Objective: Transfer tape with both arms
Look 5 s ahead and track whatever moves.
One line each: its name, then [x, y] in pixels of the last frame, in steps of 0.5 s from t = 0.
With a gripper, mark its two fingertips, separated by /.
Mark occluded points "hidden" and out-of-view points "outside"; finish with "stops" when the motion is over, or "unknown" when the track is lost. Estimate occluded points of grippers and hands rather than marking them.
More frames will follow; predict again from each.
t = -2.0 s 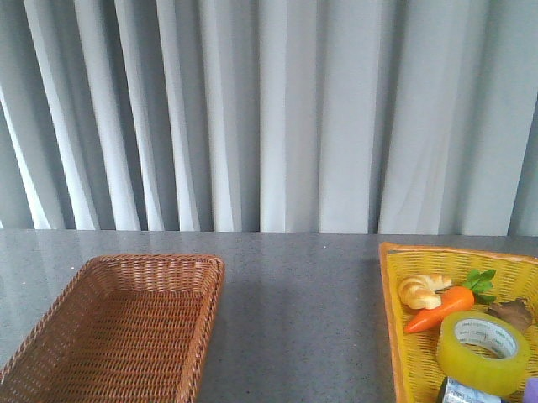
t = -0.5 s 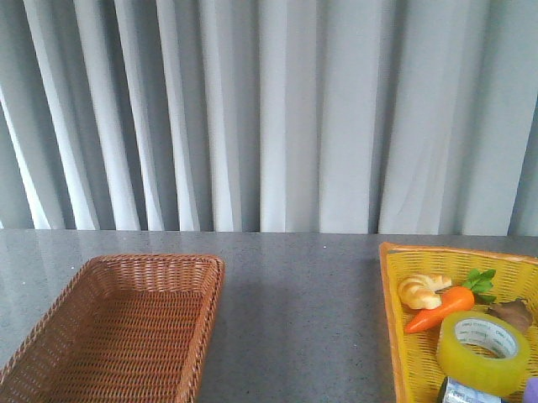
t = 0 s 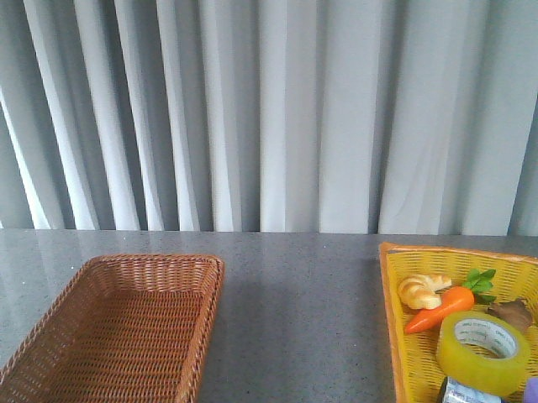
yellow tape roll: [483, 353] [483, 353] [483, 353] [483, 353] [483, 353] [483, 353] [481, 345] [464, 294] [373, 260] [309, 352] [304, 358]
robot's left gripper: outside outside [30, 210]/[30, 210] [18, 209]/[53, 210] [31, 230]/[79, 232] [46, 254]/[89, 256] [47, 251]/[90, 253] [47, 251]/[90, 253] [47, 250]/[90, 252] [47, 252]/[90, 254] [46, 256]/[89, 258]
robot's right gripper: outside outside outside outside [526, 298]/outside [503, 327]/outside [514, 360]/outside [518, 341]/[534, 342] [382, 246]/[394, 243] [324, 344]/[335, 339] [311, 331]/[342, 321]

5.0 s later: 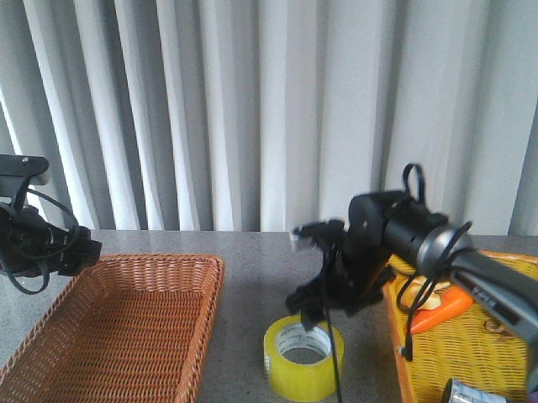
yellow tape roll: [303, 358] [303, 358] [303, 358] [303, 358] [302, 359] [299, 340] [261, 300] [169, 275] [135, 289] [139, 329] [140, 331]
robot's left gripper: [46, 256]/[89, 258] [64, 254]/[106, 258] [193, 212]/[230, 226] [254, 285]/[288, 299] [261, 331]/[289, 344] [274, 336]/[285, 341] [256, 233]/[267, 237] [116, 220]/[129, 223] [108, 304]/[120, 306] [109, 329]/[131, 332] [115, 273]/[145, 275]
robot's right gripper: [311, 325]/[342, 316] [442, 179]/[458, 178] outside stops

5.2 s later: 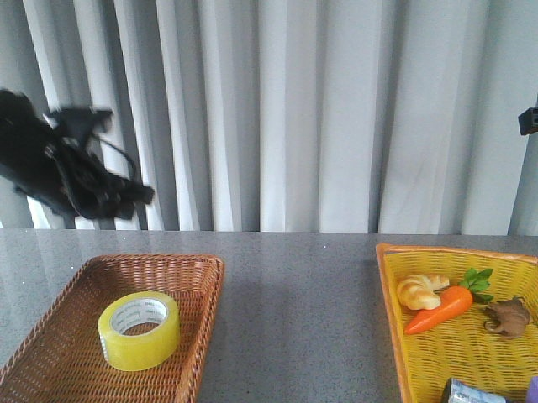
robot's left gripper: [108, 208]/[127, 209] [62, 133]/[62, 133] [61, 133]/[61, 133] outside outside outside stops

